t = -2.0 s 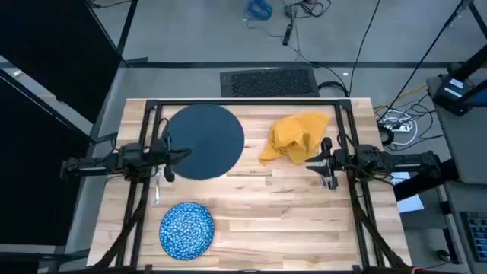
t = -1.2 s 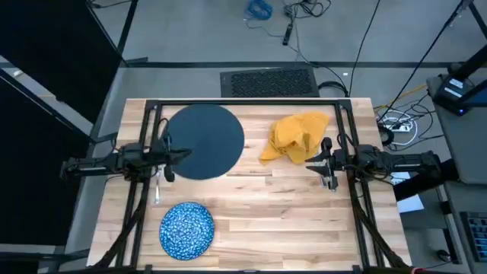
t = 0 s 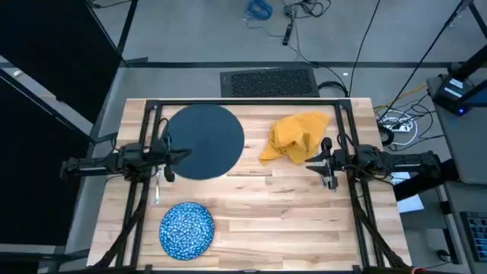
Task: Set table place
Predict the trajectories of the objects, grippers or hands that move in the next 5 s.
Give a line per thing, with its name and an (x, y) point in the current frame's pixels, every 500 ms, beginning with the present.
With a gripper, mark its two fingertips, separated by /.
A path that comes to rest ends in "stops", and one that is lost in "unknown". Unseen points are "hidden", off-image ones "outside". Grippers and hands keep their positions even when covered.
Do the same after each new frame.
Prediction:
dark round placemat: (202, 142) (202, 142) (202, 142) (202, 142) (202, 142) (202, 142) (202, 142) (202, 142) (202, 142) (202, 142) (221, 158)
left gripper: (192, 152)/(192, 150) (192, 152)/(192, 150) (192, 152)/(192, 150) (191, 152)/(191, 149) (187, 136)/(187, 133) (182, 116)/(181, 114) (178, 96)/(176, 94) (188, 110)/(187, 107) (203, 130)/(203, 127) (218, 153)/(219, 150) (232, 171)/(233, 168)
right gripper: (305, 161)/(305, 167) (305, 161)/(305, 167) (305, 160)/(305, 167) (305, 160)/(305, 167) (312, 145)/(311, 152) (321, 127)/(319, 133) (330, 108)/(326, 114) (288, 119)/(284, 125) (255, 131)/(253, 136) (240, 135)/(239, 139) (249, 119)/(248, 122)

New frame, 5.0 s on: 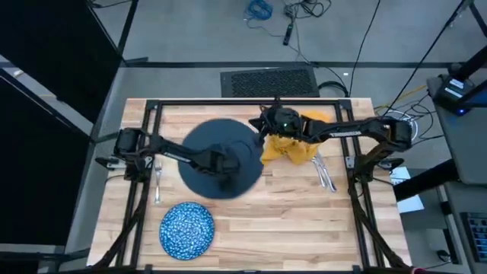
dark round placemat: (221, 158) (234, 182) (233, 176) (238, 180) (244, 189) (248, 197) (251, 205) (251, 204) (250, 202) stops
left gripper: (232, 171)/(233, 168) (243, 197)/(244, 194) (236, 190)/(238, 186) (235, 187)/(237, 184) (238, 191)/(239, 188) (240, 197)/(242, 194) (242, 203)/(244, 200) (239, 199)/(240, 195) (233, 192)/(235, 188) (225, 189)/(227, 185) (204, 203)/(209, 198)
right gripper: (249, 119)/(248, 122) (257, 113)/(257, 116) (262, 116)/(262, 118) (263, 128)/(263, 130) (263, 136)/(263, 138) (263, 136)/(263, 138) (263, 136)/(263, 138) (265, 136)/(265, 139) (266, 136)/(266, 139) (269, 142)/(269, 144) (273, 170)/(274, 173)

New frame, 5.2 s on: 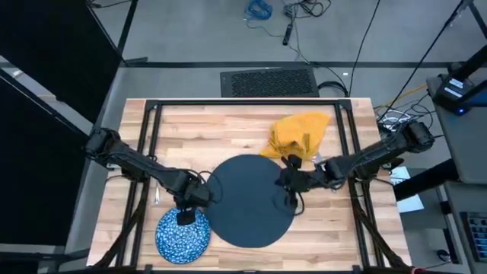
blue speckled plate: (183, 234) (183, 234) (183, 234) (183, 234) (183, 234) (183, 234) (183, 234) (183, 235) (184, 236) (189, 224) (189, 224)
left gripper: (196, 209)/(202, 202) (175, 214)/(185, 206) (159, 218)/(171, 210) (159, 222)/(170, 213) (161, 224)/(171, 215) (162, 226)/(173, 217) (164, 228)/(174, 218) (167, 228)/(174, 221) (170, 225)/(174, 221) (176, 214)/(180, 210) (175, 215)/(183, 208)
right gripper: (275, 181)/(275, 184) (271, 197)/(272, 200) (261, 215)/(262, 217) (255, 219)/(255, 223) (252, 216)/(251, 226) stops

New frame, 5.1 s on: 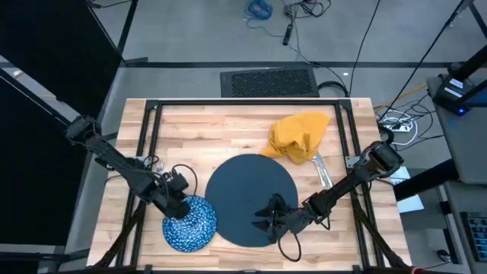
blue speckled plate: (189, 224) (189, 224) (189, 224) (189, 224) (189, 224) (196, 223) (199, 223) stops
left gripper: (175, 215)/(184, 208) (158, 219)/(169, 210) (155, 230)/(165, 219) (157, 233)/(166, 223) (160, 234)/(168, 224) (168, 232)/(173, 226) (172, 231)/(176, 226) (172, 233)/(176, 227) (170, 235)/(176, 228) (169, 238)/(176, 229) (172, 231)/(180, 222)

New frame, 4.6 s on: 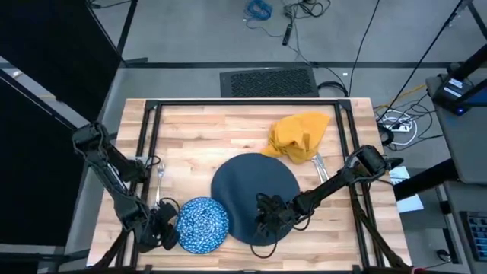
left gripper: (169, 238)/(176, 229) (173, 229)/(181, 220) (172, 221)/(181, 211) (172, 218)/(182, 208) (173, 219)/(182, 210) (177, 220)/(184, 213) (181, 220)/(185, 216) (184, 216)/(188, 212) (188, 210)/(191, 206) (189, 206)/(194, 201) (182, 208)/(190, 201)
right gripper: (254, 219)/(255, 221) (254, 219)/(254, 221) (253, 219)/(254, 221) (253, 220)/(254, 222) (252, 221)/(253, 223) (252, 221)/(252, 223) (251, 221)/(252, 223) (251, 220)/(251, 223) (250, 220)/(251, 222) (248, 219)/(249, 222) (242, 216)/(242, 220)

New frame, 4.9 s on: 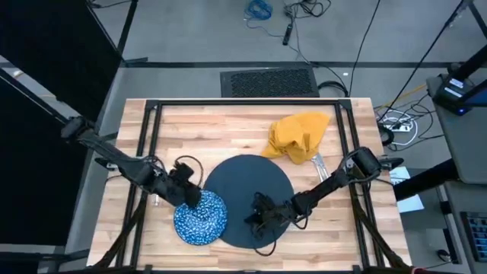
left gripper: (186, 207)/(194, 200) (167, 214)/(176, 206) (161, 220)/(170, 210) (162, 225)/(171, 214) (163, 227)/(171, 217) (164, 227)/(171, 218) (165, 228)/(172, 218) (166, 228)/(173, 219) (169, 227)/(176, 219) (167, 221)/(175, 212) (160, 225)/(169, 215)
right gripper: (243, 219)/(244, 222) (234, 206)/(234, 210) (227, 203)/(228, 208) (223, 206)/(225, 211) stops

